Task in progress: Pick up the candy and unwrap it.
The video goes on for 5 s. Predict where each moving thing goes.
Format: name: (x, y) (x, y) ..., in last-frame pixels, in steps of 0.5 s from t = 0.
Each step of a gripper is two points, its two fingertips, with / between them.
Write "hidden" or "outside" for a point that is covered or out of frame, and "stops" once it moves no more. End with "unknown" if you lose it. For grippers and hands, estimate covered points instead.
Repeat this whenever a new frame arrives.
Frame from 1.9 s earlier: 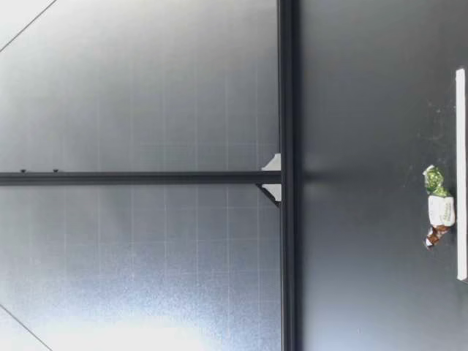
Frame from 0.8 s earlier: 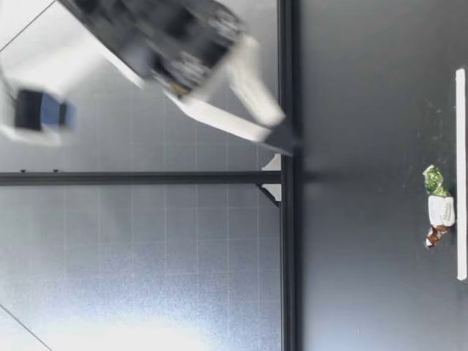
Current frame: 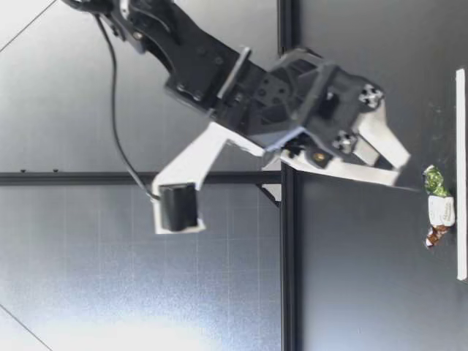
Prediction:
foil-wrapped candy: (439, 207) (439, 207) (439, 210) (340, 214) (241, 217) (142, 221) (159, 231) (157, 235) (141, 229) (137, 220) (133, 219)
robot's left gripper: outside outside outside outside (163, 314)/(170, 338) (137, 270)/(153, 290) (137, 259)/(154, 277) (139, 275)/(139, 275) (128, 285)/(128, 285) (121, 257)/(121, 257) (119, 260)/(119, 260)
robot's right gripper: (411, 179)/(377, 174) (444, 171)/(408, 167) (429, 172)/(428, 172) (288, 153)/(288, 153) (216, 148)/(216, 148) (145, 174)/(145, 174) (164, 190)/(164, 190) (166, 188)/(166, 188) (151, 174)/(151, 174) (148, 170)/(148, 170) (134, 175)/(134, 175)

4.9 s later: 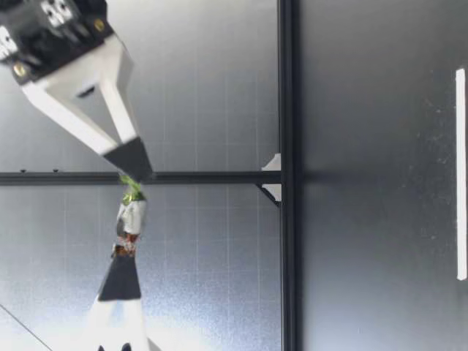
foil-wrapped candy: (131, 217) (140, 224) (147, 230) (147, 231) (153, 235) (158, 232) (165, 223) (195, 199) (275, 131) (354, 64) (386, 37)
robot's left gripper: (117, 264)/(117, 264) (117, 270)/(117, 270) (125, 276)/(125, 276) (124, 277)/(124, 277) (124, 277)/(124, 277) (130, 277)/(130, 277) (152, 267)/(159, 283) (172, 224)/(152, 225) (210, 215)/(199, 206) (212, 230)/(203, 223) (187, 234)/(175, 230)
robot's right gripper: (132, 165)/(132, 165) (141, 173)/(142, 172) (86, 185)/(105, 181) (92, 223)/(116, 210) (112, 231)/(133, 218) (132, 221)/(133, 221) (128, 207)/(128, 207) (141, 202)/(141, 202) (136, 202)/(137, 202) (141, 152)/(141, 152) (124, 130)/(124, 130)

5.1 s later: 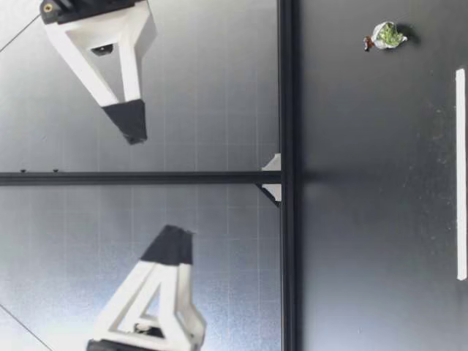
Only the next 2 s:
robot's left gripper: (179, 236)/(165, 233) (134, 242)/(120, 244) (111, 255)/(96, 259) (97, 265)/(80, 271) (99, 267)/(82, 273)
robot's right gripper: (125, 128)/(126, 128) (108, 124)/(109, 124) (111, 127)/(112, 127) (110, 127)/(110, 127) (103, 131)/(103, 131)

